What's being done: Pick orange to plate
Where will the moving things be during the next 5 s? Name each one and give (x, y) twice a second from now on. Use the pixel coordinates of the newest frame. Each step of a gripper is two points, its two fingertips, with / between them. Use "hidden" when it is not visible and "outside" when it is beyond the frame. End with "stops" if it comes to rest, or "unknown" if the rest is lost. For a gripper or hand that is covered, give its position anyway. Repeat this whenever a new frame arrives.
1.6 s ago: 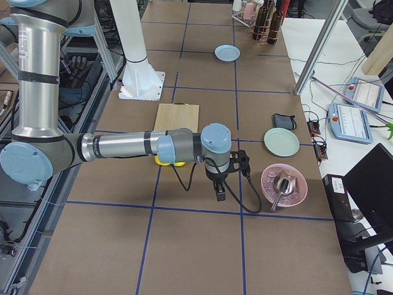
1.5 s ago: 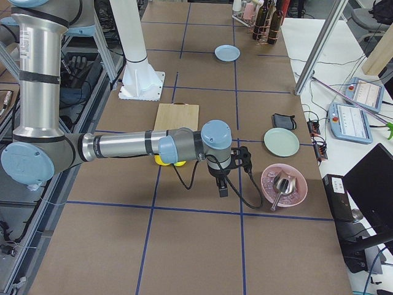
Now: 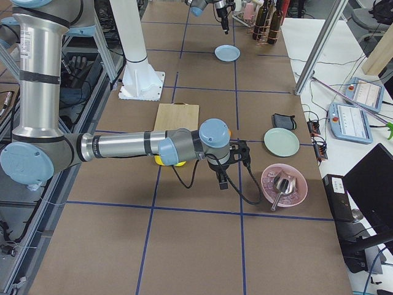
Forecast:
light blue plate: (227, 53) (227, 53) (227, 53) (227, 54) (226, 60) (224, 72) (222, 83) (222, 87) stops
left gripper: (224, 189)/(223, 186) (224, 190)/(223, 186) (224, 190)/(223, 187) (223, 191)/(223, 187) (223, 191)/(222, 187) (222, 191)/(222, 187) (221, 192)/(221, 188) (223, 187)/(223, 184) (227, 180)/(226, 176) (231, 168)/(230, 164) (235, 156)/(233, 152)
right gripper: (227, 34)/(226, 31) (227, 40)/(226, 37) (227, 46)/(226, 43) (227, 47)/(226, 45) (226, 53)/(226, 51) (224, 64)/(223, 62) (221, 75)/(220, 73) (223, 65)/(223, 62) (228, 42)/(230, 36) outside outside

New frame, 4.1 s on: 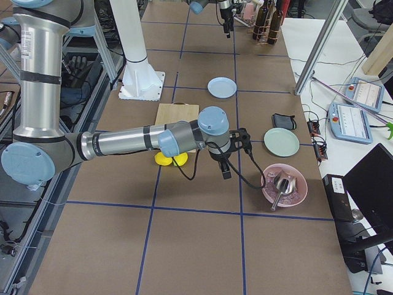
orange fruit: hidden hidden hidden hidden (224, 134) (224, 134) (224, 131) (224, 115) (223, 99) (223, 91) (222, 84)
left gripper: (228, 179)/(227, 175) (232, 166)/(230, 162) (235, 154)/(233, 151) (234, 145)/(234, 141) (234, 136)/(234, 132) (232, 135)/(231, 130) (228, 135)/(227, 128) (227, 119)/(226, 112) (226, 103)/(224, 96) (224, 95)/(223, 88) (223, 87)/(222, 81)

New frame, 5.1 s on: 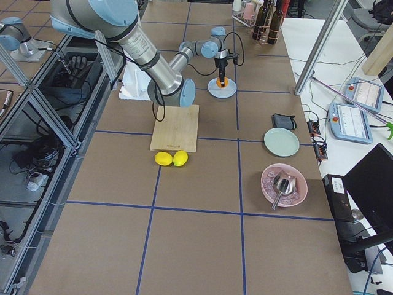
left gripper: (222, 86)/(222, 80) (226, 85)/(226, 79) (230, 84)/(230, 79) (239, 93)/(240, 89) (257, 119)/(261, 115) (246, 153)/(251, 149) (220, 194)/(222, 189) (206, 207)/(207, 203) (202, 210)/(204, 205) stops

